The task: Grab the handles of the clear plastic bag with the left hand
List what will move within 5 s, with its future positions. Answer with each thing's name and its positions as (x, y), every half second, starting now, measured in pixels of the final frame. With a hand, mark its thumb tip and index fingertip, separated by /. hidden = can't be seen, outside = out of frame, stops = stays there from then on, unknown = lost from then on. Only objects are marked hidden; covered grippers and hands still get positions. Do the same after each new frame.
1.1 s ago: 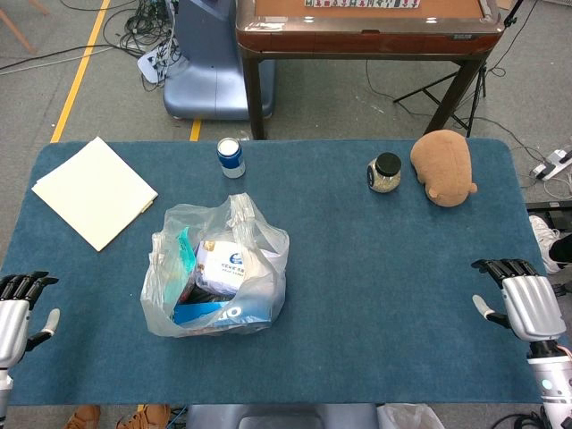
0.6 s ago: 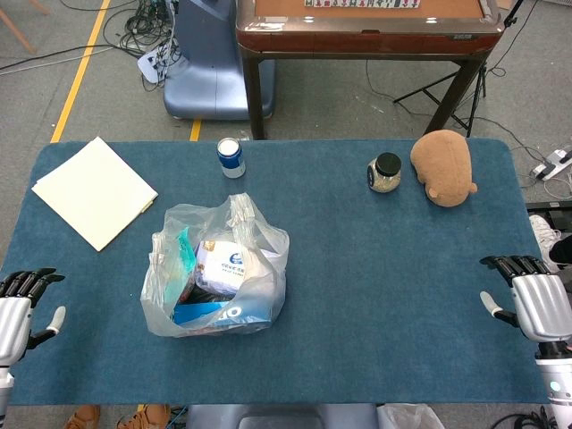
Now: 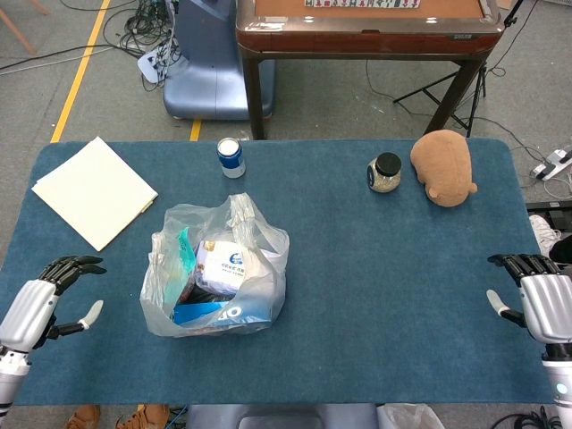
left robot hand: (101, 301)/(106, 271) (114, 301)/(128, 270) (111, 303)/(141, 261) (119, 298)/(160, 266) (124, 293)/(175, 269) (130, 283)/(189, 273) (130, 280)/(197, 280) (144, 265)/(209, 269) (162, 258)/(221, 257) (178, 247)/(232, 253) (197, 239)/(251, 252)

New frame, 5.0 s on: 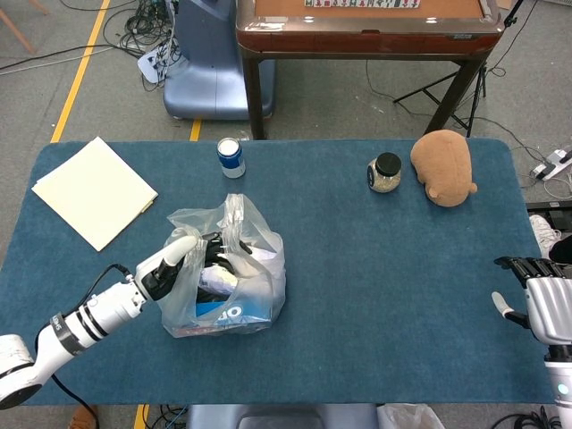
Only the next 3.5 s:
left robot hand: (197, 239)/(251, 252) (206, 230)/(258, 235) (216, 218)/(271, 226) (226, 209)/(279, 217) (229, 201)/(285, 211) (234, 199)/(286, 205) (252, 230)/(285, 213) (253, 238)/(284, 220)

